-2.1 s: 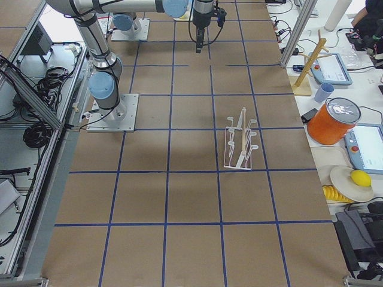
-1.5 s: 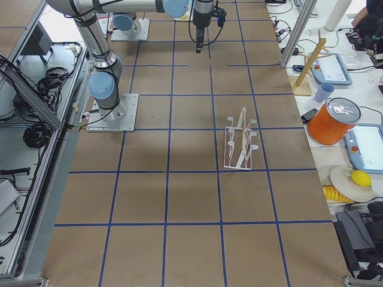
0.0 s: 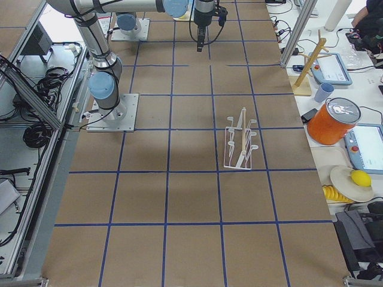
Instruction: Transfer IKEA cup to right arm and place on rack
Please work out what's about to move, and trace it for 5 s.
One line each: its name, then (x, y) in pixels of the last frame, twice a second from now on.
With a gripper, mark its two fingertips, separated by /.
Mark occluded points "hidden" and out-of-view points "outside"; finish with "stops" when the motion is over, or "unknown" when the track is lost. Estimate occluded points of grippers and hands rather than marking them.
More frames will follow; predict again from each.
robot's left gripper: outside outside outside outside outside outside/(194, 0) outside/(194, 1) outside/(194, 3) (196, 1)/(195, 1) outside outside
robot's right gripper: (200, 39)/(199, 51) (204, 30)/(199, 44) (210, 17)/(201, 32) (214, 6)/(202, 20) outside/(198, 11) outside/(196, 8) outside/(191, 7) outside/(190, 6) outside/(190, 5) outside/(190, 5) outside/(191, 2)

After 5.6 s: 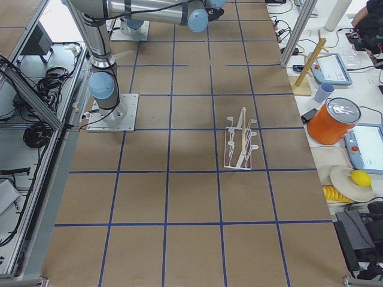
robot's right gripper: outside/(195, 3) outside/(201, 5) outside/(206, 4) outside outside outside outside outside outside outside outside

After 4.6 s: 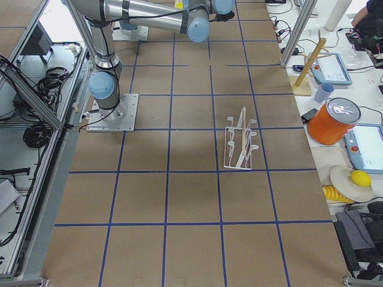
light blue cup: hidden (193, 8) (197, 18) (205, 35) (213, 52) (227, 66) (240, 79) (253, 92) (262, 106) (262, 113) (261, 117)
robot's right gripper: outside outside (233, 9)/(220, 13) (227, 25)/(218, 34) (222, 45)/(217, 54) (228, 51)/(227, 61) (244, 61)/(246, 70) (258, 79)/(263, 88) (267, 93)/(273, 102) (267, 103)/(272, 112) (265, 105)/(270, 115)

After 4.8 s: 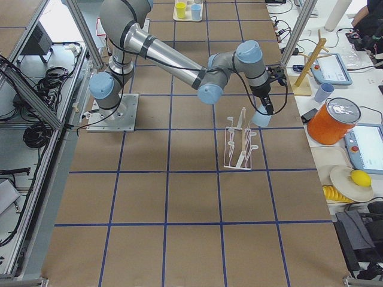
light blue cup: (262, 117) (259, 118) (258, 120) (257, 122) stops
robot's right gripper: (266, 104)/(271, 114) (264, 106)/(268, 116) (262, 109)/(267, 119) (261, 111)/(265, 121) (261, 109)/(266, 122) (264, 105)/(270, 119) (262, 90)/(267, 105) (246, 63)/(250, 78) (228, 40)/(228, 53) (209, 33)/(209, 45) (200, 37)/(199, 49)

